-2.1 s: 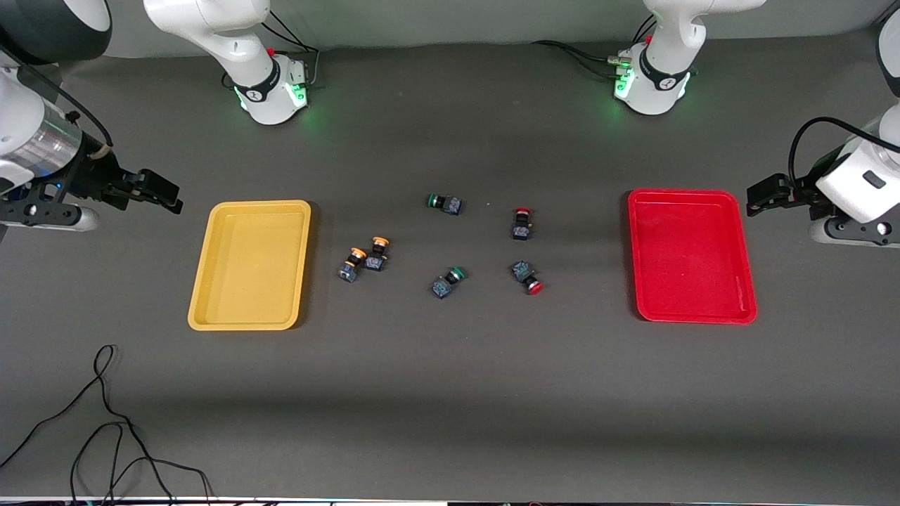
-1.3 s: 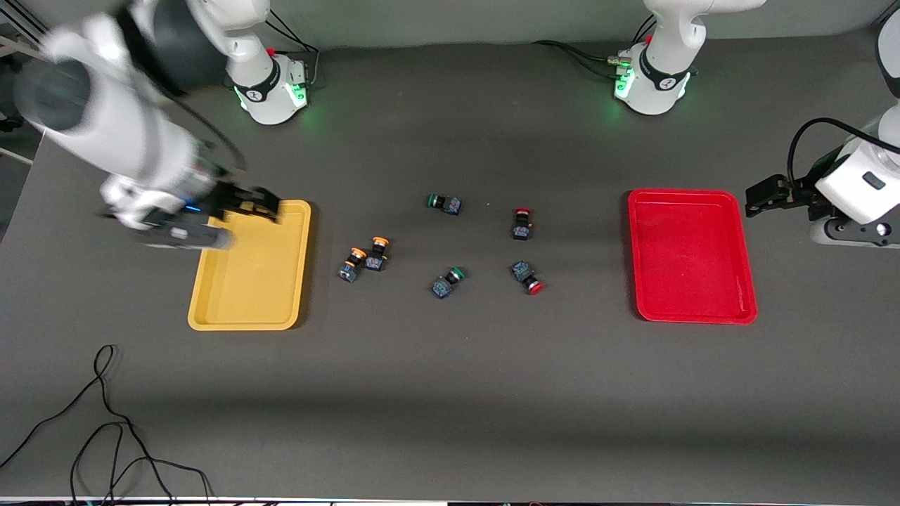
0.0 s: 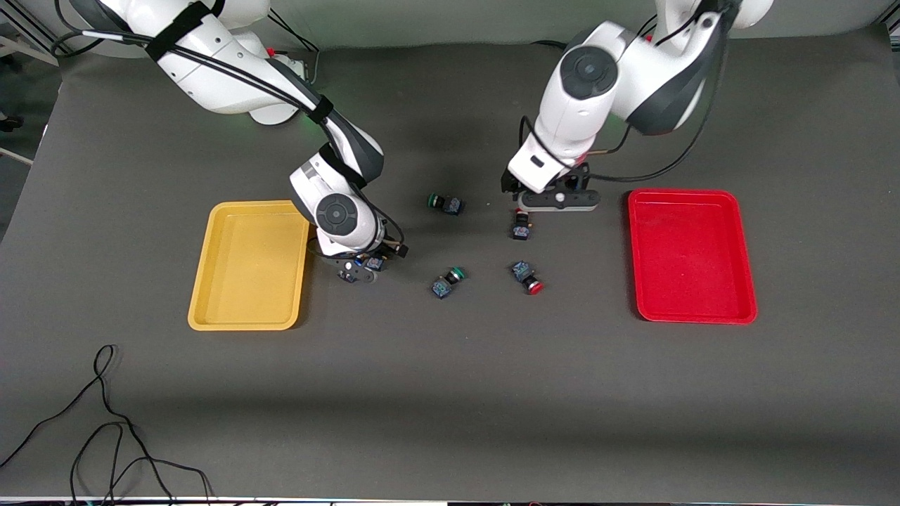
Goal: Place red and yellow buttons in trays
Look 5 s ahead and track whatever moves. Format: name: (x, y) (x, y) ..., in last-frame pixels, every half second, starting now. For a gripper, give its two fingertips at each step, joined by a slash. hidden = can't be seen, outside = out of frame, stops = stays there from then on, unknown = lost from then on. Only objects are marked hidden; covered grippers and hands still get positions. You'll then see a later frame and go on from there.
yellow push button: (375, 256) (375, 256) (376, 255) (380, 249) (382, 243) (382, 246) (382, 246) (381, 246) (356, 227) (246, 238) (237, 240)
red push button: (522, 224) (522, 224) hidden hidden hidden (684, 233) (674, 255) stops
robot's left gripper: (517, 197)/(561, 196) (506, 219)/(543, 220) (506, 229)/(536, 228) (515, 231)/(531, 231) (545, 229)/(563, 226) (685, 245)/(704, 242) (671, 266)/(687, 264) (667, 267)/(705, 265) (663, 270)/(708, 265) (545, 275)/(584, 260) (517, 292)/(546, 271)
robot's right gripper: (364, 235)/(395, 250) (367, 237)/(395, 249) (374, 241)/(389, 248) (364, 228)/(381, 236) (346, 224)/(365, 233) (365, 233)/(397, 245) (373, 239)/(394, 247) (375, 242)/(388, 246) (342, 229)/(357, 234) (240, 234)/(256, 236) (229, 236)/(244, 237)

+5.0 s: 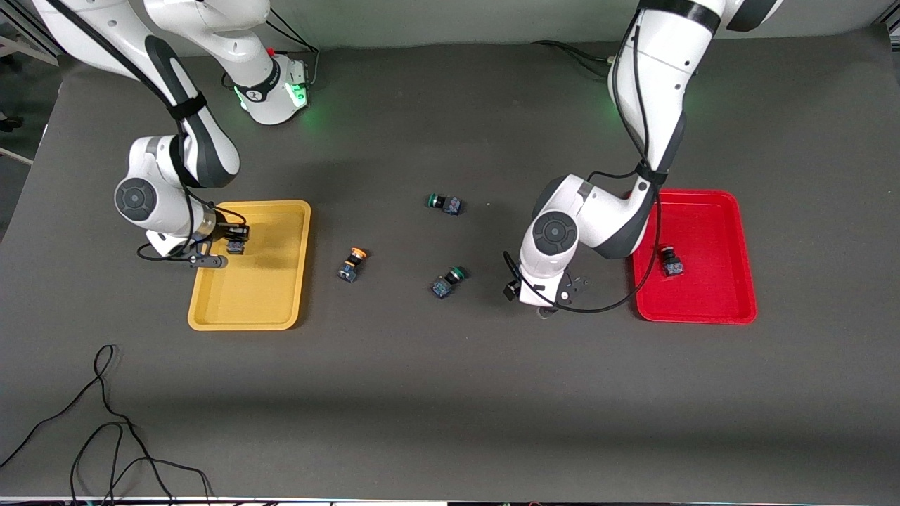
yellow push button: (352, 264) (352, 264) (352, 264) (352, 264) (352, 264) (351, 264) (335, 250) (278, 247) (266, 267) (273, 276) (273, 277)
red push button: hidden hidden hidden (617, 247) (758, 235) (718, 252) (706, 253) stops
robot's left gripper: (517, 293)/(547, 272) (525, 291)/(539, 280) (530, 294)/(540, 287) (620, 266)/(636, 262) (759, 246)/(775, 246) (715, 262)/(728, 263) (704, 260)/(732, 262) (750, 245)/(798, 247) (767, 207)/(822, 211) (743, 205)/(800, 207) (746, 205)/(803, 207)
robot's right gripper: (230, 236)/(245, 237) (223, 238)/(257, 242) (280, 251)/(316, 259) (315, 265)/(347, 276) (339, 263)/(368, 274) (344, 269)/(355, 272) (327, 256)/(339, 260) (265, 247)/(279, 249) (263, 276)/(275, 277) (252, 279)/(275, 280) (159, 228)/(203, 228)

